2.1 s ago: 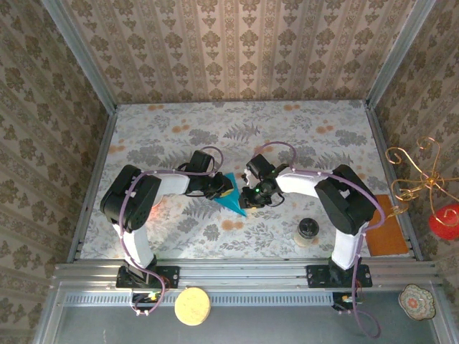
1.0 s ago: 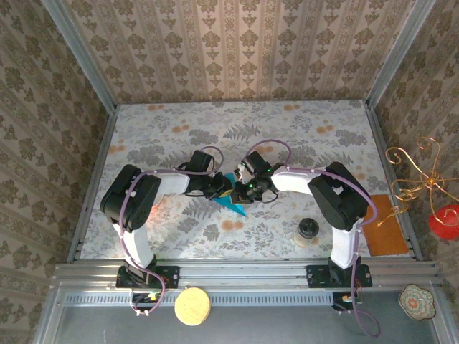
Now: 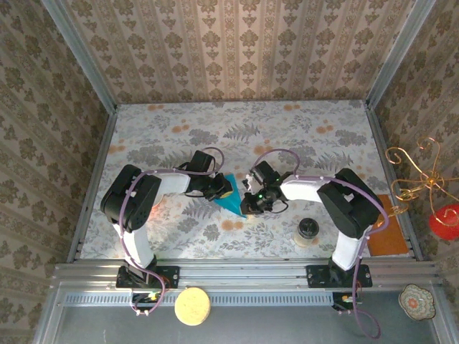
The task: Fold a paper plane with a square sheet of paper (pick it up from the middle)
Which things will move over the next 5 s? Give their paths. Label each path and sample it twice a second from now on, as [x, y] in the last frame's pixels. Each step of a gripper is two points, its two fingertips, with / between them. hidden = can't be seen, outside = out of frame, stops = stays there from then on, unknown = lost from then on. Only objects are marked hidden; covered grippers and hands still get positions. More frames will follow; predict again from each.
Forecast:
robot's left gripper: [230, 193]/[232, 191] [230, 192]/[232, 191] [230, 192]/[232, 191] [230, 192]/[232, 191] [230, 193]/[232, 192] [230, 193]/[232, 192] [230, 193]/[232, 192] [230, 193]/[232, 192] [236, 193]/[239, 192] [234, 196]/[236, 195] [220, 185]/[222, 184]

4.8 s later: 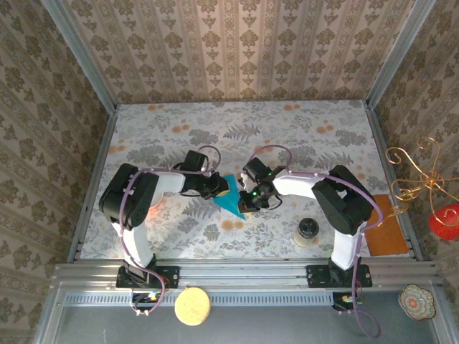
blue folded paper: [229, 196] [224, 191] [223, 187] [226, 187] [227, 187] [227, 187] [226, 184] [223, 173] [221, 164] stops
robot's left gripper: [227, 190]/[229, 189] [212, 179]/[214, 177] [197, 169]/[199, 168] [195, 163]/[204, 158] [202, 181]/[217, 173] [200, 185]/[216, 176] [199, 186]/[215, 177] [211, 178]/[223, 173] [226, 170]/[231, 168] [225, 167]/[228, 165] [225, 168]/[227, 167]
robot's right gripper: [244, 212]/[245, 212] [241, 204]/[242, 204] [240, 203]/[241, 202] [236, 190]/[244, 191] [234, 175]/[242, 175] [231, 177]/[237, 177] [232, 178]/[232, 178] [229, 159]/[229, 159] [229, 155]/[229, 156] [232, 154]/[232, 155] [232, 155]/[236, 157]

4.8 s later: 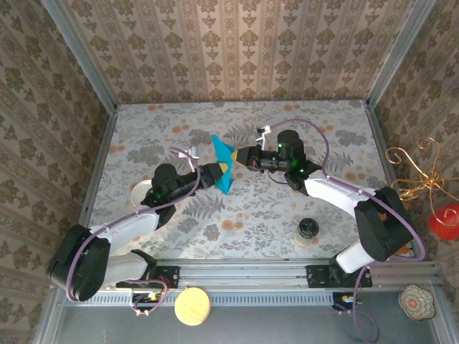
blue folded paper: [224, 163] [218, 160] [212, 161] [210, 164] [214, 173] [215, 175] [217, 176] [217, 176] [215, 177] [227, 180] [236, 182]
robot's left gripper: [225, 167]/[227, 166] [222, 170]/[223, 170] [212, 164]/[214, 164] [207, 168]/[208, 170] [209, 175]/[212, 178] [215, 179]/[219, 183] [225, 184]/[236, 187] [203, 181]/[215, 179] [202, 182]/[213, 179] [216, 187]/[224, 184] [225, 190]/[229, 187]
robot's right gripper: [232, 155]/[232, 155] [245, 153]/[254, 157] [269, 155]/[282, 159] [281, 158]/[294, 163] [283, 159]/[296, 165] [281, 161]/[294, 166] [280, 159]/[294, 166] [274, 162]/[288, 170] [264, 169]/[279, 176] [245, 186]/[256, 192] [243, 191]/[250, 196]

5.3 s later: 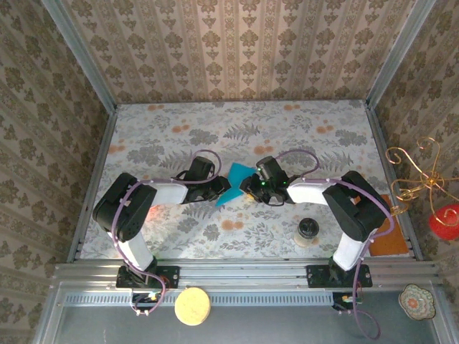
blue folded paper: [236, 182] [236, 182] [238, 179] [240, 176] [242, 175] [244, 173] [247, 177] [251, 181] stops
robot's left gripper: [225, 190]/[229, 187] [225, 190]/[229, 187] [224, 191]/[228, 188] [224, 187]/[236, 187] [234, 186]/[245, 195] [237, 186]/[244, 194] [239, 189]/[243, 193] [242, 192]/[243, 193] [243, 196]/[243, 197] [247, 191]/[247, 191] [249, 192]/[249, 192]
robot's right gripper: [243, 187]/[249, 192] [243, 187]/[248, 192] [245, 188]/[246, 189] [248, 178]/[248, 179] [251, 178]/[252, 178] [252, 178]/[252, 178] [251, 179]/[252, 180] [257, 172]/[265, 183] [267, 176]/[277, 187] [267, 177]/[279, 186] [262, 180]/[275, 186]

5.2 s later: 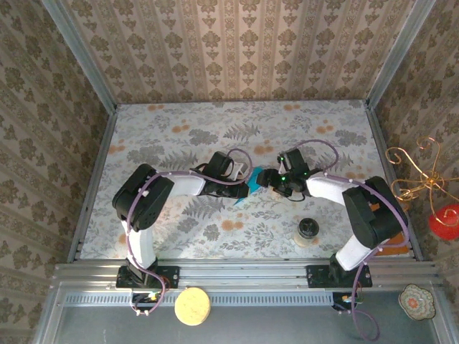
robot's left gripper: [248, 193]/[249, 193] [249, 194]/[250, 194] [248, 194]/[252, 194] [240, 191]/[247, 192] [236, 197]/[245, 198] [237, 197]/[241, 198] [237, 197]/[240, 198] [236, 197]/[241, 197] [241, 188]/[246, 189] [249, 191]/[250, 191] [247, 192]/[248, 192]

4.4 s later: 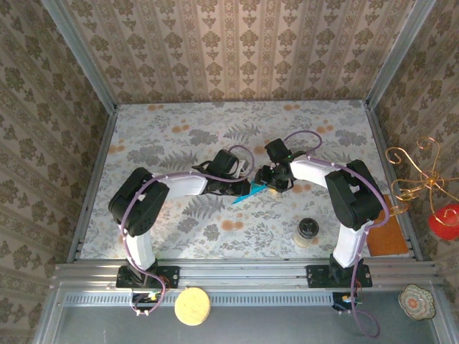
robot's right gripper: [259, 184]/[271, 188] [259, 184]/[271, 188] [259, 185]/[271, 188] [258, 184]/[271, 188] [256, 184]/[271, 188] [257, 185]/[272, 188] [257, 186]/[272, 188] [257, 184]/[272, 187] [258, 184]/[266, 186] [251, 182]/[255, 183] [251, 183]/[254, 183]

